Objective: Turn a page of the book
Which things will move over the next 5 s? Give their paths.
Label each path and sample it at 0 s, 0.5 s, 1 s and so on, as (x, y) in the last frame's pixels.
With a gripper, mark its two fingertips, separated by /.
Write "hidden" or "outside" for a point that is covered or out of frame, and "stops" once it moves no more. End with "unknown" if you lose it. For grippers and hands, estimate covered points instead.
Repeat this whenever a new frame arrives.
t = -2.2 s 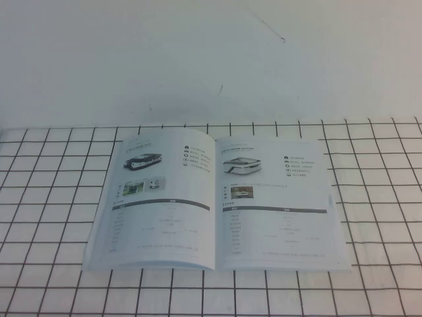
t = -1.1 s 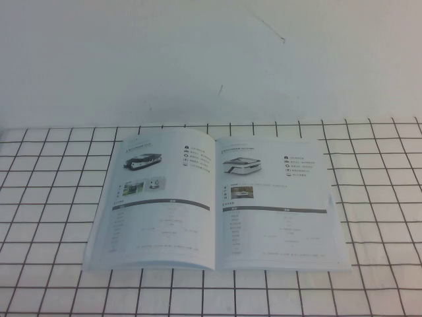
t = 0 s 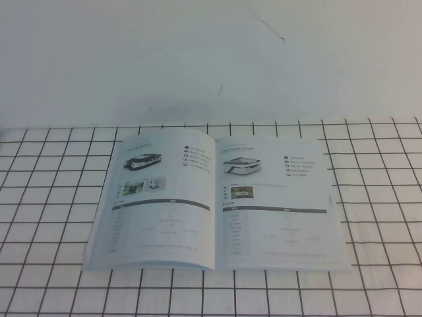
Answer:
printed book page: (276, 201) (276, 201) (276, 201) (276, 201) (276, 201) (276, 201) (275, 200) (275, 197) (274, 197) (274, 197) (272, 192)
robot's left gripper: outside outside outside (52, 149)/(52, 149) (123, 144)/(123, 144) (186, 185)/(186, 185) (189, 212)/(189, 212) (188, 220)/(188, 220) stops
robot's right gripper: outside outside outside outside outside (373, 215)/(386, 213) (334, 213)/(350, 212) (321, 206)/(337, 205) (316, 216)/(332, 216) (314, 217)/(330, 216) (306, 216)/(321, 216)

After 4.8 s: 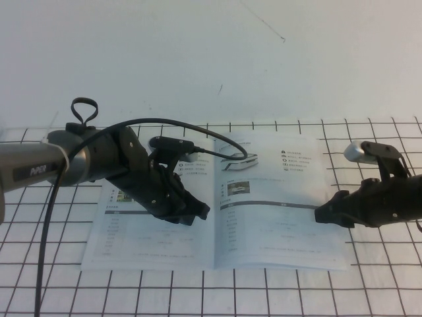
printed book page: (274, 197) (269, 184) (259, 174) (256, 170) (253, 168) (245, 171) (225, 180) (205, 189) (188, 193) (173, 194) (159, 195)
robot's left gripper: (189, 219)/(189, 219) (189, 219)/(189, 219) (189, 219)/(189, 219) (193, 194)/(193, 194) (208, 119)/(208, 119) (215, 79)/(215, 79) (245, 65)/(245, 65) (216, 139)/(216, 139) (159, 147)/(159, 147) (124, 151)/(124, 152) (140, 105)/(140, 105)
robot's right gripper: (313, 220)/(329, 220) (304, 205)/(318, 205) (283, 184)/(292, 184) (283, 183)/(291, 182) (272, 181)/(280, 180) (234, 194)/(242, 187) (208, 200)/(217, 192) (207, 206)/(216, 199) (207, 204)/(216, 197) (239, 164)/(248, 154) (401, 94)/(402, 92)

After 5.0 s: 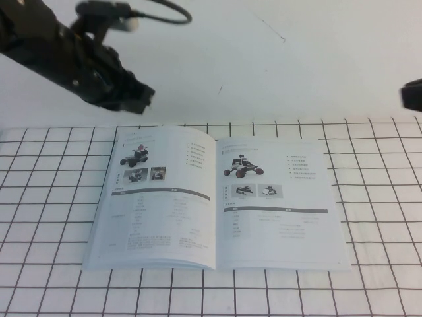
robot's left gripper: (140, 105)/(140, 105) (36, 5)/(37, 5) (17, 225)/(17, 225) (14, 238)/(14, 238) (15, 237)/(15, 237) (7, 273)/(7, 273) outside stops
robot's right gripper: (401, 94)/(402, 92) outside outside outside outside outside outside outside outside outside outside

